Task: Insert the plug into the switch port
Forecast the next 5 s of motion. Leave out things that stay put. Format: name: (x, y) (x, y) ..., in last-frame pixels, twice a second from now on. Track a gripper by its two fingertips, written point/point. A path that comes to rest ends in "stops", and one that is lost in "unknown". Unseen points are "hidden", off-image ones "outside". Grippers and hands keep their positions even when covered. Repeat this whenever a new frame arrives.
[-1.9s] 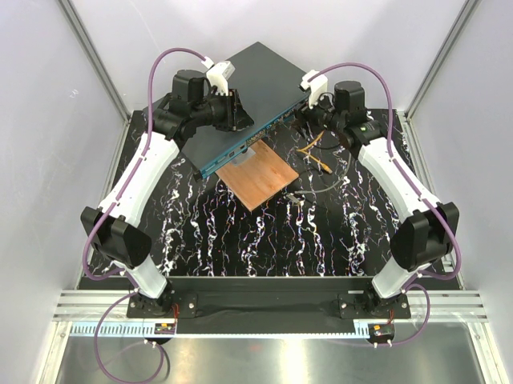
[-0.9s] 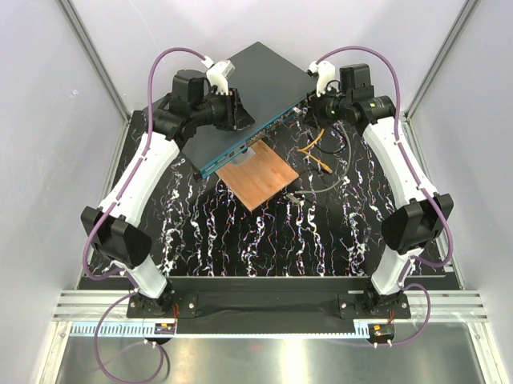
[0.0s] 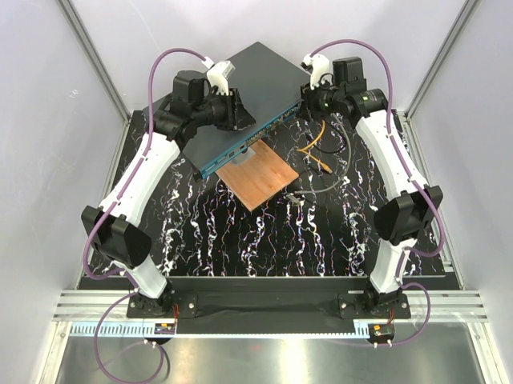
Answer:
robot's left gripper: (248, 120)/(254, 121) (248, 119)/(254, 120) (243, 118)/(249, 118) (243, 117)/(249, 118) (242, 117)/(249, 118) (226, 109)/(240, 115) (225, 121)/(238, 136) stops
robot's right gripper: (297, 115)/(301, 113) (296, 114)/(298, 113) (296, 114)/(296, 114) (295, 114)/(295, 114) (295, 113)/(295, 113) (293, 134)/(305, 124) (313, 196)/(320, 189) (299, 199)/(307, 194) (289, 197)/(296, 192) (287, 196)/(293, 191) (290, 195)/(290, 195)

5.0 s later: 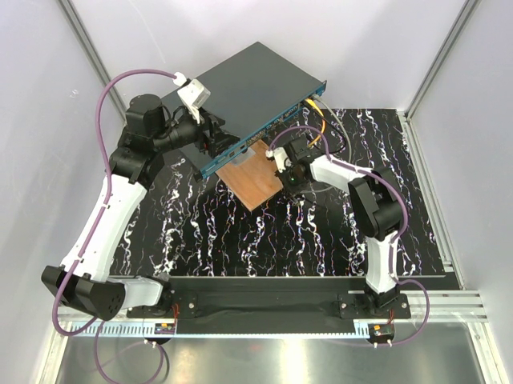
silver transceiver plug: (294, 198) (309, 176) (298, 125) (285, 124) (283, 123) (281, 124) (278, 143) (275, 162) (271, 173) (266, 163) (263, 165)
robot's left gripper: (225, 122)/(239, 137) (225, 118)/(242, 133) (255, 118)/(261, 137) (284, 126)/(287, 140) (293, 131)/(293, 132) (287, 135)/(288, 138) (275, 175)/(275, 178) (278, 179)/(277, 183) (278, 175)/(278, 184) (261, 160)/(264, 181) (264, 169)/(264, 171)
robot's right gripper: (290, 195)/(290, 195) (307, 167)/(307, 167) (297, 107)/(297, 107) (284, 108)/(284, 108) (281, 112)/(281, 112) (289, 124)/(294, 112) (297, 177)/(298, 154) (279, 187)/(278, 169) (276, 172)/(276, 172) (271, 159)/(271, 159) (267, 161)/(267, 161)

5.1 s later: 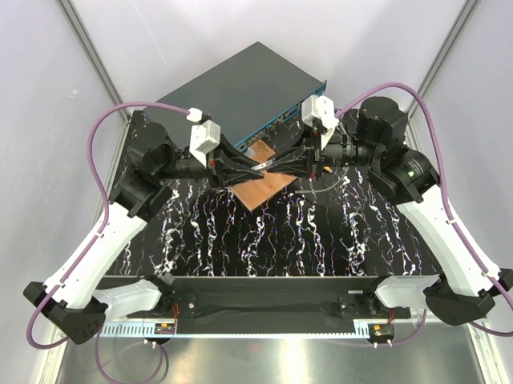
silver transceiver plug: (263, 166) (266, 169) (274, 168) (286, 152) (299, 136) (309, 123) (309, 113) (305, 115) (306, 111) stops
robot's left gripper: (264, 169)/(264, 172) (264, 170)/(265, 173) (266, 178)/(266, 181) (267, 178)/(267, 181) (261, 155)/(267, 180) (240, 118)/(254, 131) (241, 122)/(249, 124) stops
robot's right gripper: (268, 164)/(268, 160) (281, 174)/(283, 157) (278, 178)/(280, 163) (276, 177)/(276, 170) (280, 169)/(280, 169) (320, 124)/(320, 124) (315, 118)/(315, 118) (311, 120)/(311, 120) (311, 116)/(311, 116) stops

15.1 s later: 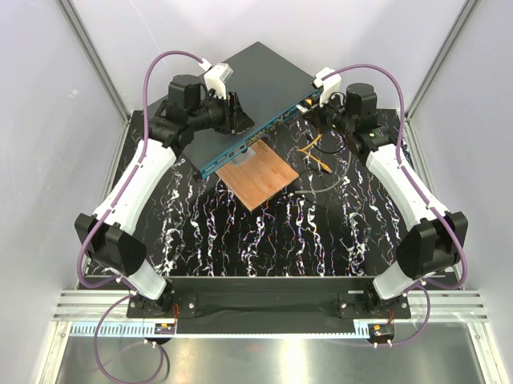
robot's right gripper: (307, 114)/(307, 114) (305, 113)/(305, 113) (302, 112)/(302, 112) (298, 112)/(301, 109) (296, 124)/(309, 113) (308, 116)/(313, 112) (307, 120)/(310, 117) (303, 116)/(307, 113) (299, 112)/(302, 110) stops

